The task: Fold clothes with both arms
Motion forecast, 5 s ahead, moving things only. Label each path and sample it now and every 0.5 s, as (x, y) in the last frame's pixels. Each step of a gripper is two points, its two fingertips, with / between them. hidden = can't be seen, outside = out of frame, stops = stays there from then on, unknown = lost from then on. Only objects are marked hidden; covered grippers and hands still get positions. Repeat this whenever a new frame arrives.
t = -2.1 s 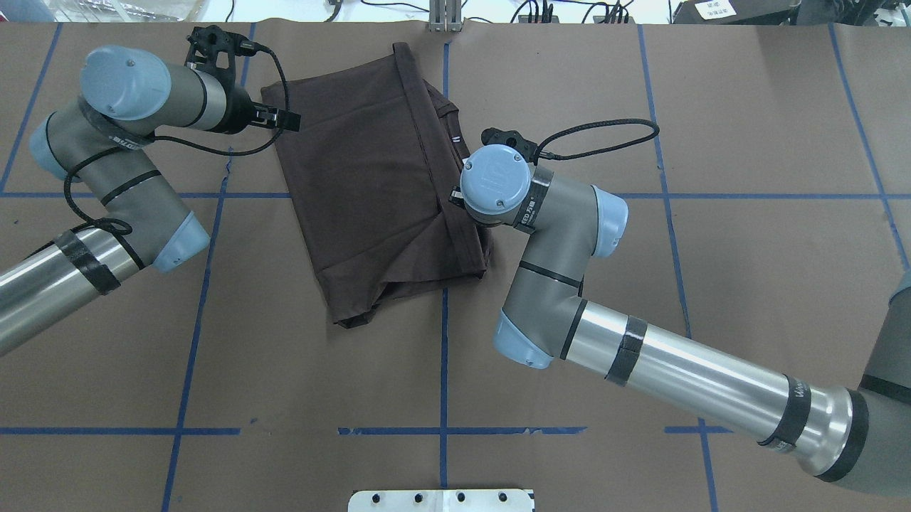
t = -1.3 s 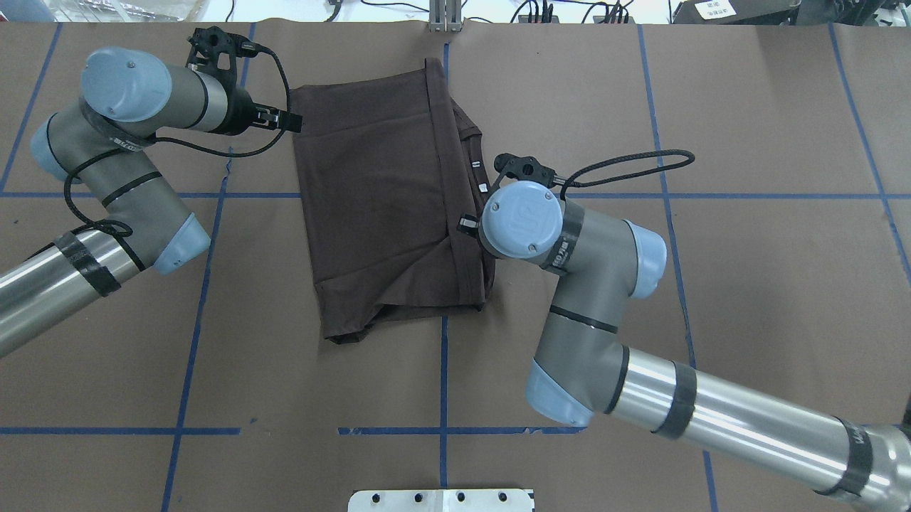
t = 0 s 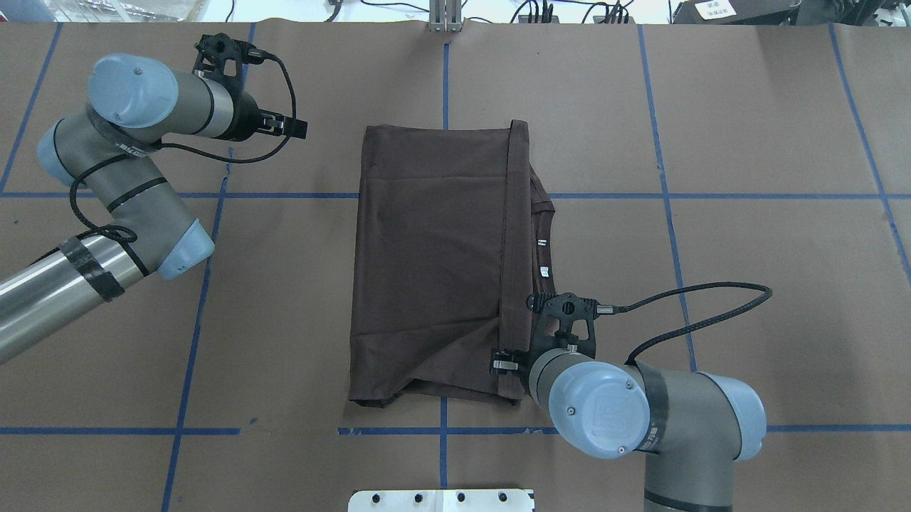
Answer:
robot's right gripper: (510, 355)/(549, 359) (489, 391)/(537, 382) (498, 389)/(527, 378) (501, 389)/(523, 380) (506, 390)/(510, 388) (509, 380)/(510, 380) (551, 379)/(552, 378) (562, 395)/(563, 395) (551, 407)/(586, 403) (534, 389)/(592, 380) (529, 378)/(584, 367)

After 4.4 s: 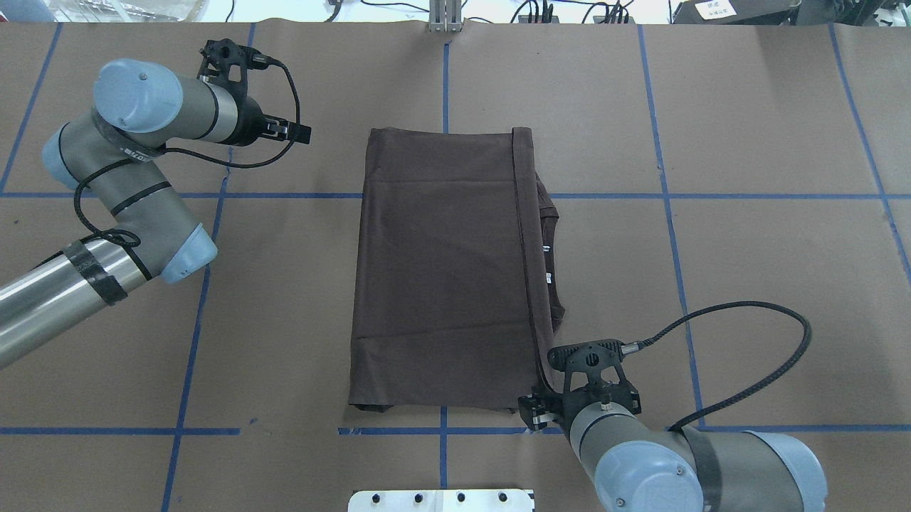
robot's left gripper: (263, 126)/(308, 136) (264, 127)/(309, 137) (266, 131)/(311, 141) (267, 131)/(311, 142) (267, 131)/(311, 142) (269, 131)/(313, 141) (291, 160)/(337, 164) (311, 262)/(357, 261) (339, 351)/(374, 337) (349, 393)/(368, 382) (349, 401)/(368, 391)
robot's right gripper: (538, 393)/(595, 384) (527, 378)/(583, 368) (537, 384)/(592, 372) (543, 384)/(597, 372) (572, 368)/(626, 355) (601, 339)/(656, 327) (558, 318)/(615, 315) (551, 316)/(609, 322) (542, 309)/(597, 324) stops

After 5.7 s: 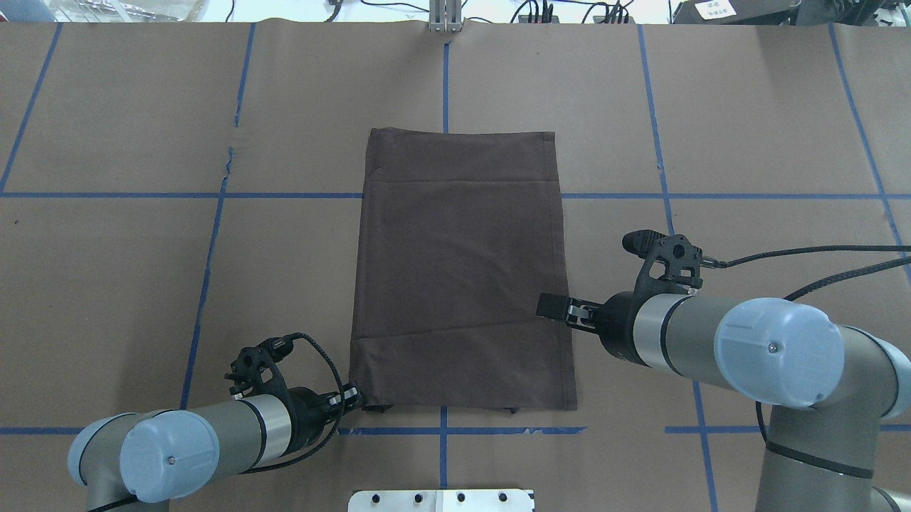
dark brown shirt: (463, 272) (463, 272) (463, 272) (463, 272) (463, 272) (463, 272) (463, 272) (463, 272) (460, 278) (458, 311) (458, 337)
robot's left gripper: (362, 398)/(363, 397) (364, 398)/(365, 397) (366, 398)/(367, 397) (368, 398)/(369, 397) (368, 398)/(369, 397) (369, 398)/(370, 397) (369, 398)/(370, 397) (370, 397)/(371, 397) (372, 399)/(373, 399) (361, 415)/(362, 414) (359, 432)/(360, 431)
robot's right gripper: (543, 308)/(597, 323) (537, 313)/(588, 338) (506, 369)/(550, 399) (510, 383)/(541, 409) (517, 378)/(545, 402) (518, 379)/(547, 403) (511, 378)/(538, 402) (516, 383)/(519, 386) (514, 374)/(517, 376) (528, 395)/(530, 398) (534, 411)/(537, 413)

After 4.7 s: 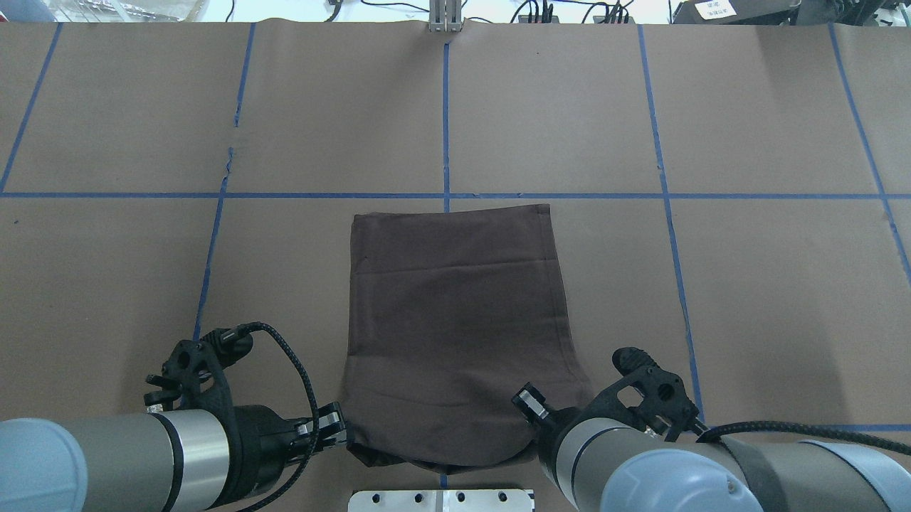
dark brown shirt: (460, 340) (457, 333) (454, 311) (453, 297) stops
robot's left gripper: (350, 430)/(352, 429) (366, 411)/(368, 410) (359, 326)/(360, 325) (366, 264)/(368, 264) (363, 239)/(364, 239) (363, 240)/(364, 240) (362, 243)/(365, 242) (337, 235)/(369, 231) (318, 232)/(370, 229) stops
robot's right gripper: (538, 418)/(541, 421) (527, 377)/(529, 379) (519, 320)/(522, 322) (515, 289)/(517, 292) (503, 261)/(505, 263) (499, 248)/(501, 250) (501, 247)/(508, 252) (476, 240)/(513, 263) (456, 261)/(505, 283) (483, 253)/(532, 263) (538, 189)/(587, 193)

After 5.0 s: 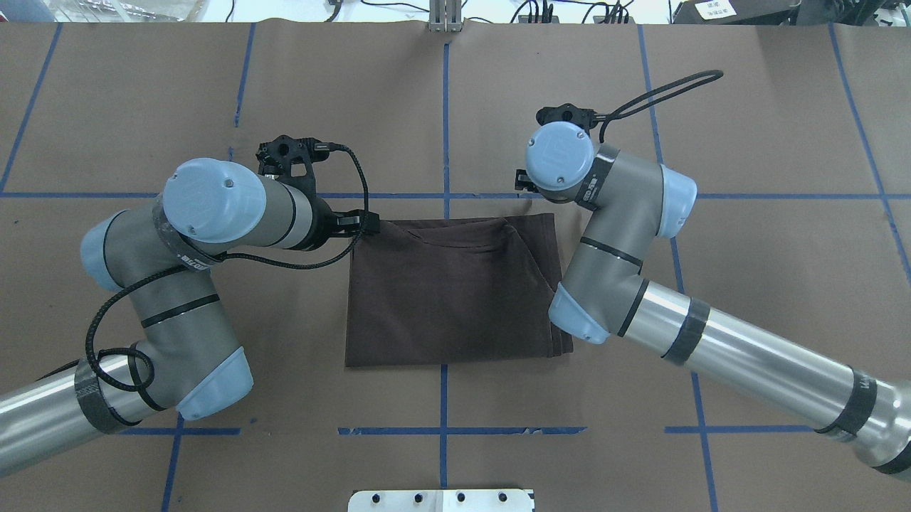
dark brown shirt: (455, 292) (455, 292) (455, 292) (455, 291) (454, 290) (431, 272) stops
robot's left gripper: (318, 233)/(371, 229) (329, 238)/(381, 235) (345, 249)/(395, 247) (348, 255)/(398, 254) (323, 224)/(372, 222) (297, 187)/(346, 188) (314, 183)/(362, 180) (332, 202)/(376, 194) (317, 217)/(360, 212) (282, 191)/(325, 189) (259, 175)/(309, 179)
robot's right gripper: (538, 188)/(587, 192) (539, 161)/(587, 170) (544, 163)/(593, 172) (549, 166)/(598, 175) (548, 168)/(597, 177) (547, 170)/(596, 179) (546, 170)/(595, 178) (553, 162)/(602, 171) (555, 161)/(604, 171) (557, 162)/(606, 172) (595, 157)/(645, 163)

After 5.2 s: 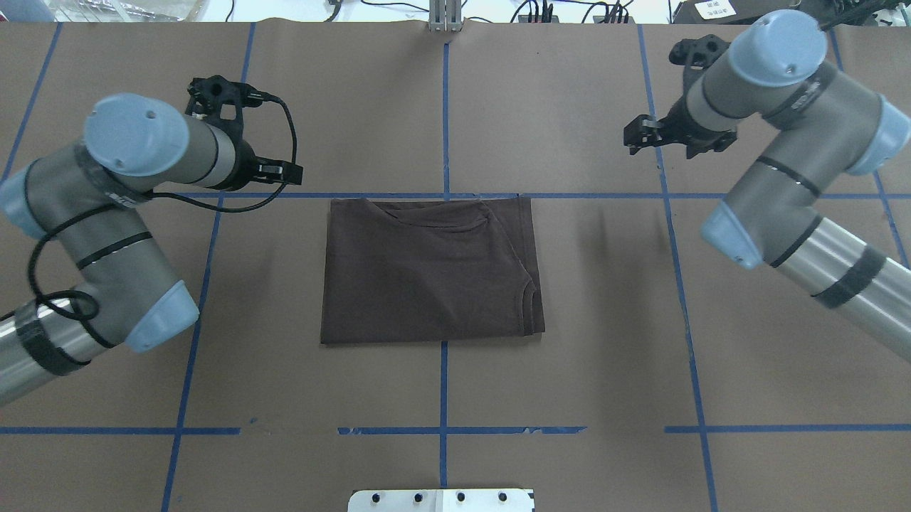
robot's left gripper: (240, 172)/(292, 179) (77, 171)/(138, 190) outside outside outside outside outside outside stops
robot's right gripper: (634, 151)/(686, 155) (857, 157)/outside outside outside outside stops

